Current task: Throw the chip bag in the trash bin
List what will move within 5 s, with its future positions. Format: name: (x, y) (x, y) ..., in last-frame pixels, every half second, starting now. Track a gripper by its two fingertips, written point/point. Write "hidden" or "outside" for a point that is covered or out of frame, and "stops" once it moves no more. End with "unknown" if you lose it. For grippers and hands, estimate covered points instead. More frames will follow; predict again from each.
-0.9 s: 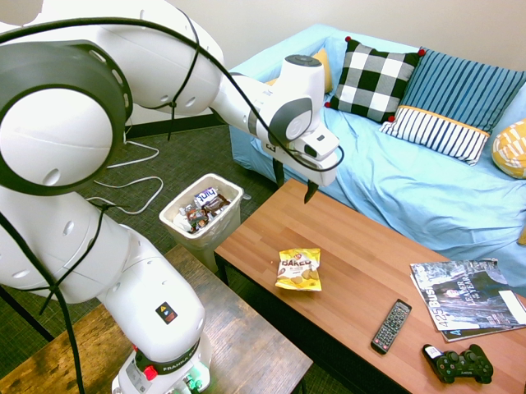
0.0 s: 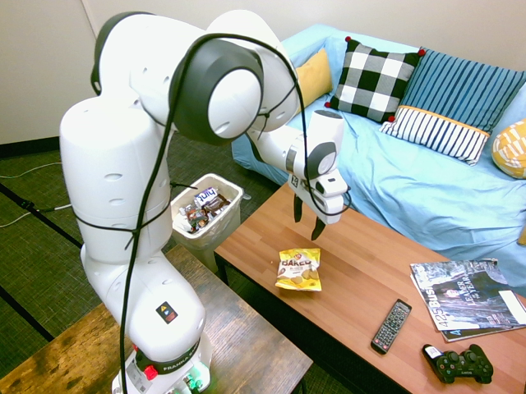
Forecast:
yellow chip bag: (298, 269) (298, 269) (298, 269) (299, 270) (302, 271) (303, 270) (274, 229) (244, 188) (219, 183) (204, 197) (199, 197)
robot gripper: (297, 222)/(312, 240) (297, 240)/(311, 256) (298, 254)/(311, 270) (298, 254)/(310, 269) (302, 257)/(309, 266) (303, 257)/(306, 261) (269, 217)/(271, 221) (234, 178)/(237, 181) (207, 174)/(210, 176) (191, 189)/(194, 192) (187, 190)/(190, 193)

